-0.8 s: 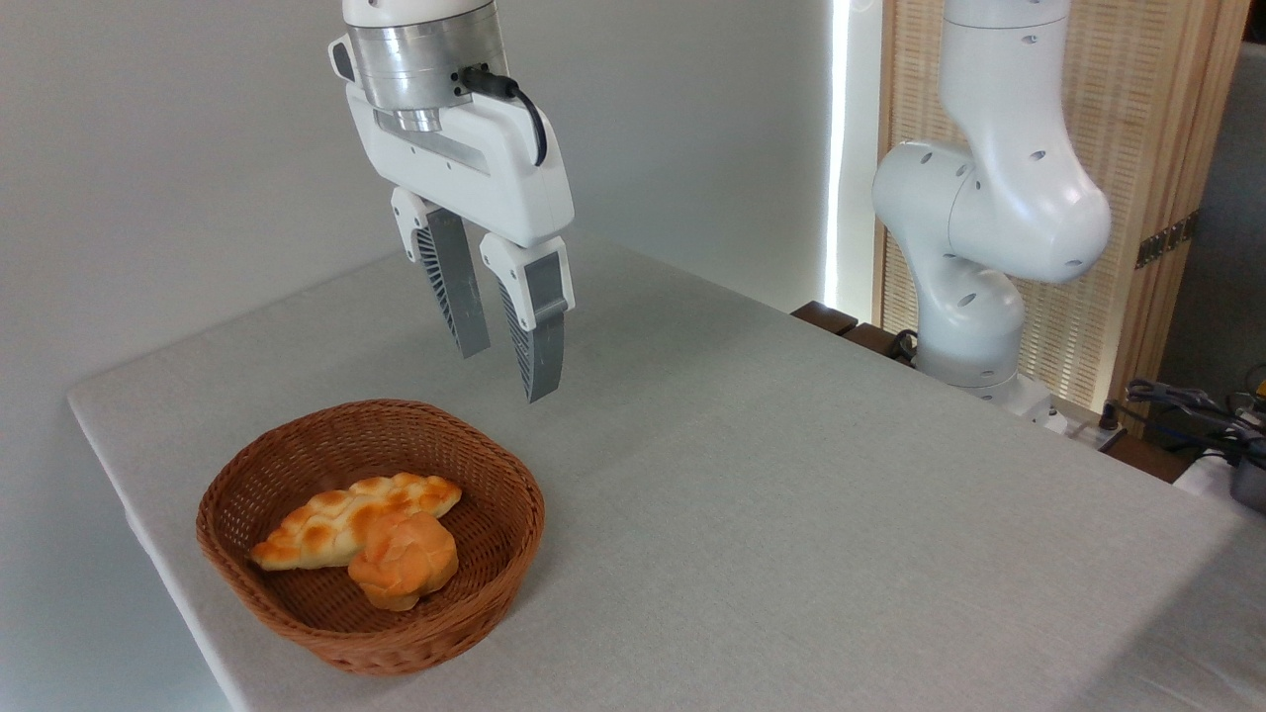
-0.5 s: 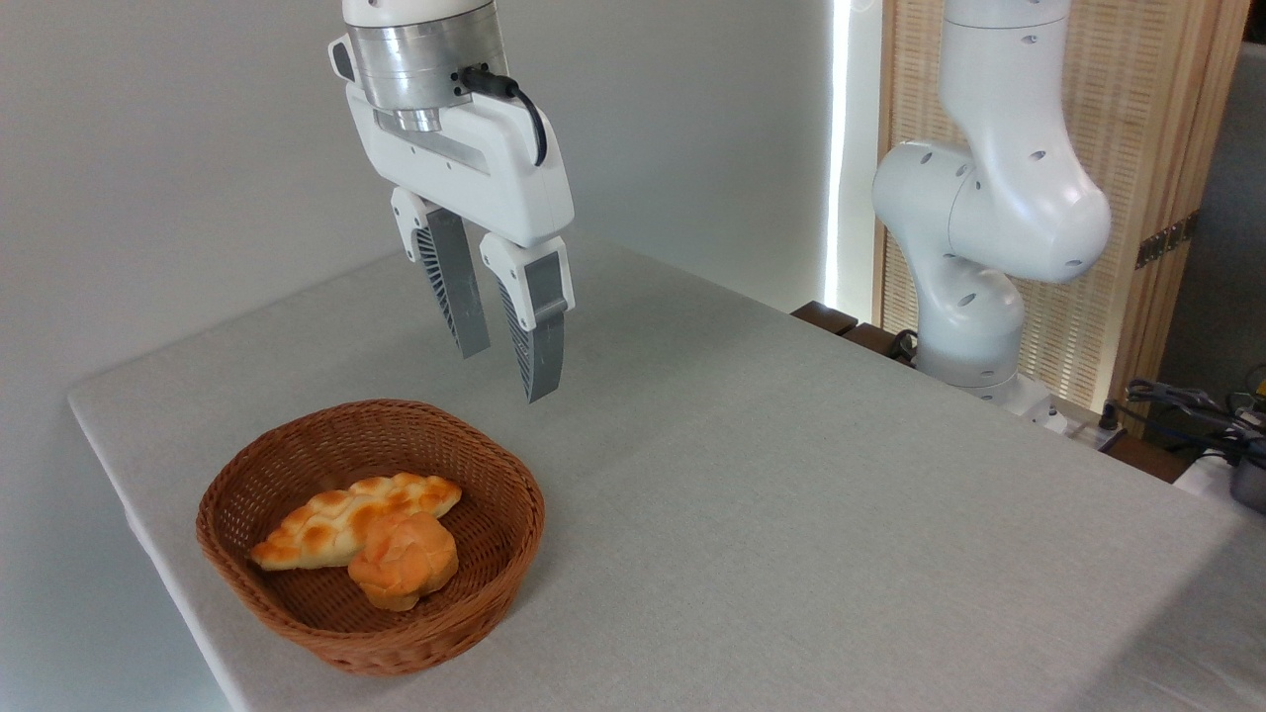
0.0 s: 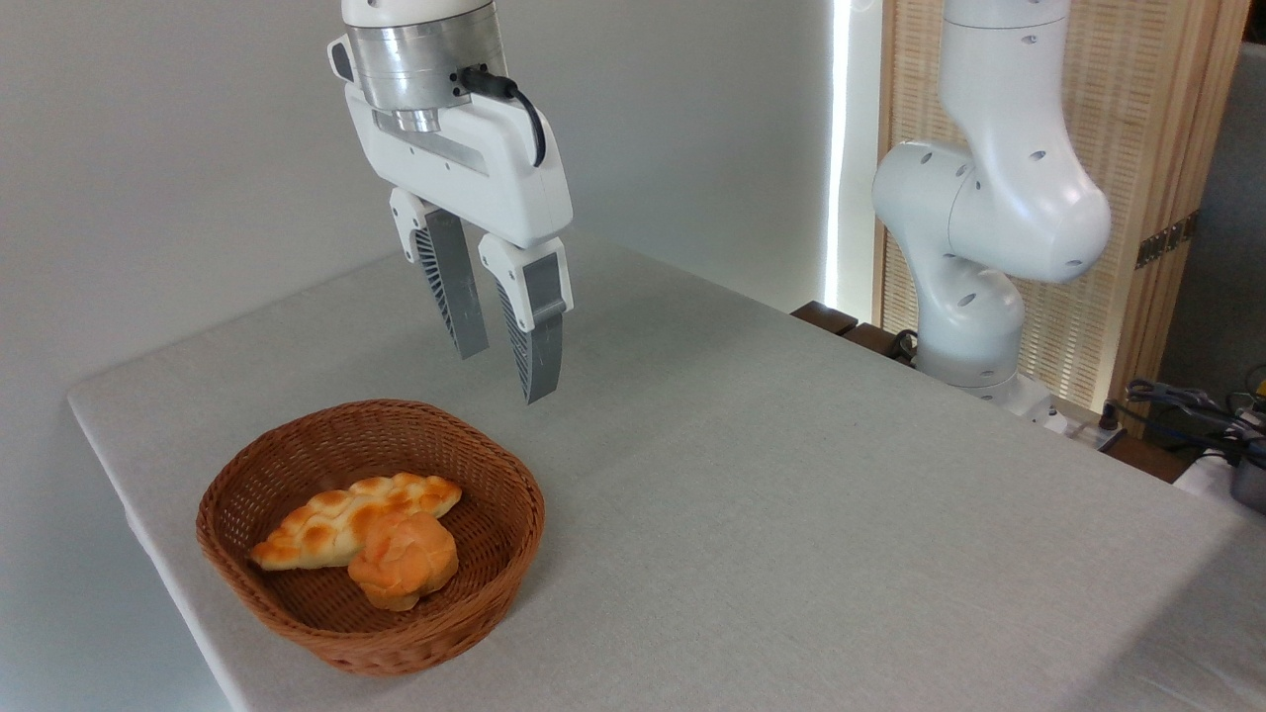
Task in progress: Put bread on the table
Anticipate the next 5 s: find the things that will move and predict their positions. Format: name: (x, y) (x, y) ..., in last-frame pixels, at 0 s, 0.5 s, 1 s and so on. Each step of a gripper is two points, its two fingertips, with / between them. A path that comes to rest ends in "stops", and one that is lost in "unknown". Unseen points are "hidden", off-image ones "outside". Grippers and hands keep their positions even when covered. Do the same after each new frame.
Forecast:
round orange bread bun: (403, 558) (403, 558) (403, 558) (400, 556) (396, 554) (397, 547) (398, 539) (400, 532) (554, 443) (627, 457) (650, 477)
robot gripper: (473, 354)/(538, 400) (427, 413)/(487, 463) (390, 473)/(439, 526) (394, 502)/(436, 555) (398, 532)/(433, 583) (400, 528)/(426, 565) (402, 524)/(419, 547) (403, 520)/(411, 528) (558, 421)/(566, 429) (625, 447)/(633, 453) (607, 427)/(649, 468)

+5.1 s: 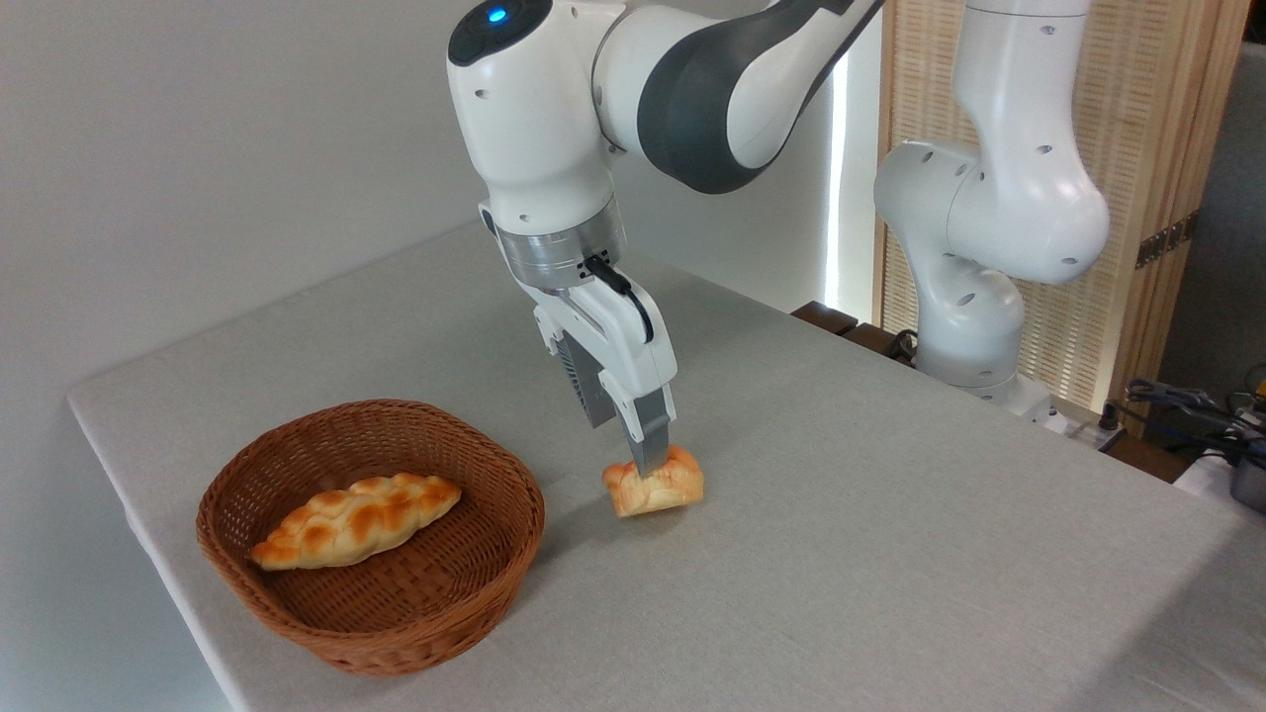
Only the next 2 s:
round orange bread bun: (655, 481) (656, 491) (658, 502) stops
robot gripper: (603, 423)/(653, 471) (552, 383)/(605, 428) (501, 343)/(557, 386) (467, 321)/(529, 363) (459, 328)/(530, 371)

